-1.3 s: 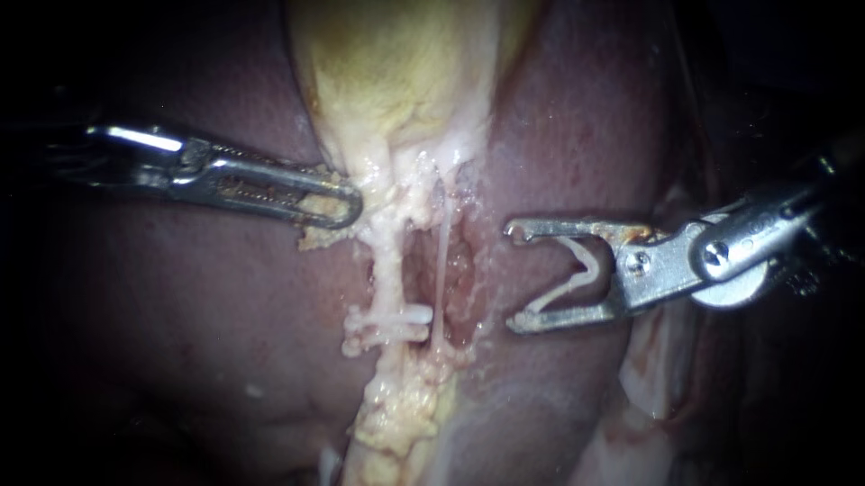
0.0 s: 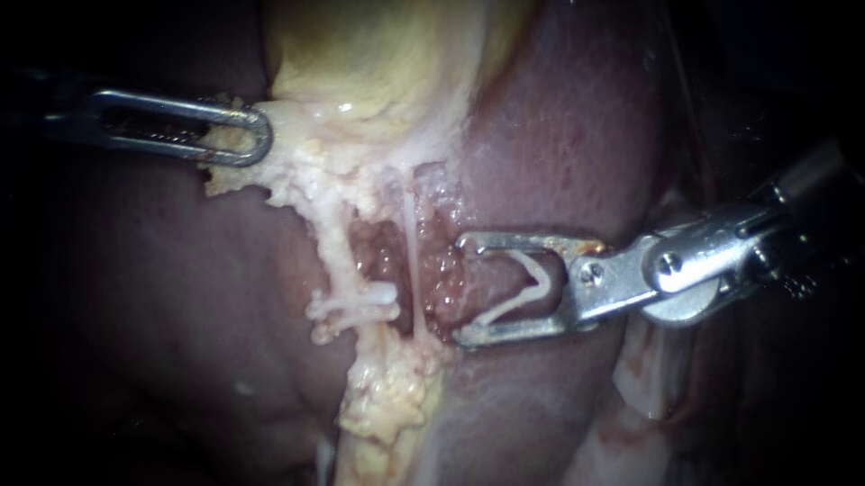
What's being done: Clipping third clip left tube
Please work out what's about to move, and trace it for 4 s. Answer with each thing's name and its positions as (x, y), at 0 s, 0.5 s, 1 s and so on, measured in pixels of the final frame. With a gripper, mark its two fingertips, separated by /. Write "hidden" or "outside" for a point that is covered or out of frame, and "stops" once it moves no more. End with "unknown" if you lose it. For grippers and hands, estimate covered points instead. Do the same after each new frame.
white surgical clip: (511, 289) (483, 285) (455, 281) (417, 280) (372, 281) (347, 266) (339, 255) (333, 254) (327, 254)
right gripper: (458, 242)/(456, 337) (431, 241)/(428, 330) (404, 241)/(400, 323) (364, 242)/(362, 322) (315, 246)/(318, 326) (290, 232)/(291, 309) (284, 221)/(277, 294) (280, 230)/(273, 278) (276, 243)/(274, 259)

